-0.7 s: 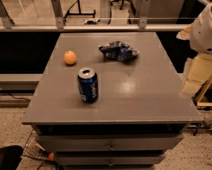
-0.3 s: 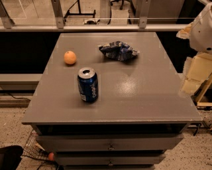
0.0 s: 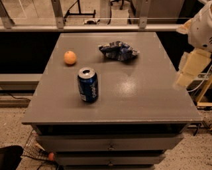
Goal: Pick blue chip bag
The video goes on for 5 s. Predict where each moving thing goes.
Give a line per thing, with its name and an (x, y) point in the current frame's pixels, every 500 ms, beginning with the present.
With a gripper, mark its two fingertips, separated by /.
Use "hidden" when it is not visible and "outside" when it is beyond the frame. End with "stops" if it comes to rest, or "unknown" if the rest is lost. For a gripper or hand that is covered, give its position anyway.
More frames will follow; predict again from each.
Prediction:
blue chip bag: (119, 51) (119, 51) (119, 51) (119, 51) (119, 51) (118, 51) (116, 50) (113, 50) stops
robot gripper with yellow fingers: (177, 88)/(180, 69) (162, 69)/(167, 55) (149, 61)/(155, 49) (139, 57)/(144, 47) (128, 53)/(132, 45) (121, 58)/(125, 48) (116, 61)/(118, 50) (114, 61)/(115, 52) (115, 58)/(115, 53) stops

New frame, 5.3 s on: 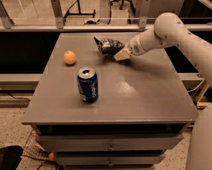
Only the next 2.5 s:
blue chip bag: (113, 50) (113, 50) (113, 50) (118, 38) (122, 23) (125, 14)
robot gripper with yellow fingers: (115, 58)/(115, 53) (115, 58)/(115, 53) (115, 58)/(115, 53) (121, 46)/(121, 41) (125, 32)/(125, 27) (128, 24)/(128, 19)

